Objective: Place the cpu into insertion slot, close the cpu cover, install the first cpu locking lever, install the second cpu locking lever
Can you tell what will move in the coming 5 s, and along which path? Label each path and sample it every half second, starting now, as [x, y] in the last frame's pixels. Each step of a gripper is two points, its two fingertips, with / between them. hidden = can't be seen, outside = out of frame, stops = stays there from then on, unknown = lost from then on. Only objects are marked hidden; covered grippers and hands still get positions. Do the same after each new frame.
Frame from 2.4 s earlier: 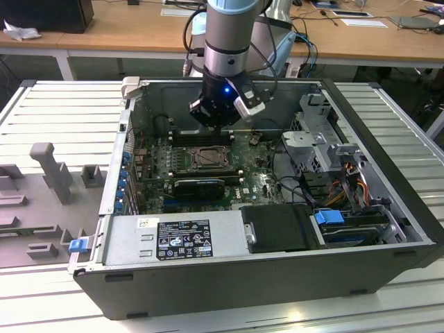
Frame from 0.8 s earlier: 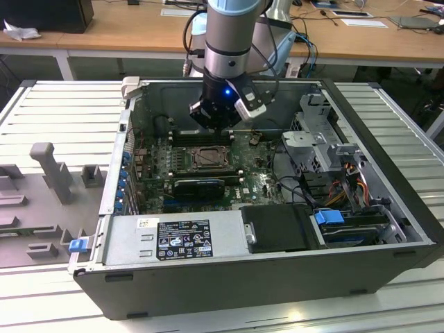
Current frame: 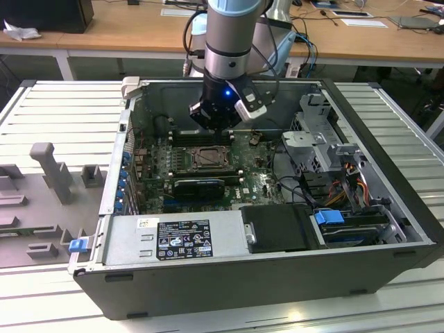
gripper: [217, 141]/[216, 141] [217, 142]/[217, 142] [217, 144]/[217, 144] [217, 144]/[217, 144] [217, 145]/[217, 145] [218, 142]/[218, 142] [218, 143]/[218, 143] [218, 144]/[218, 144] [219, 145]/[218, 145] [219, 147]/[219, 147] [219, 151]/[219, 151]

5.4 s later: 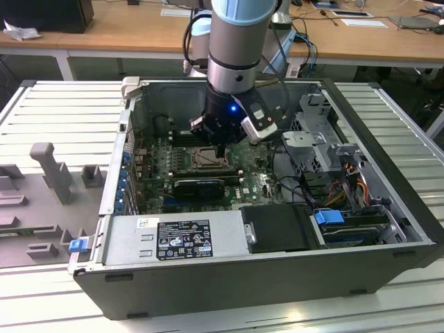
gripper: [220, 156]/[219, 156] [214, 159]/[214, 159] [209, 161]/[208, 161] [200, 165]/[200, 165] [198, 169]/[198, 169] [191, 171]/[191, 171] [190, 171]/[190, 171] [190, 169]/[190, 169] [190, 164]/[190, 164] [190, 156]/[190, 156] [197, 155]/[197, 155]

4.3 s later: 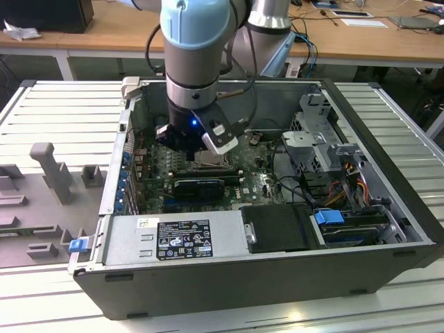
gripper: [190, 159]/[190, 159] [194, 155]/[194, 155] [200, 154]/[200, 154] [203, 149]/[203, 149] [207, 153]/[207, 153] [206, 160]/[205, 160] [200, 163]/[200, 163] [199, 167]/[198, 167] [194, 171]/[194, 171] stops

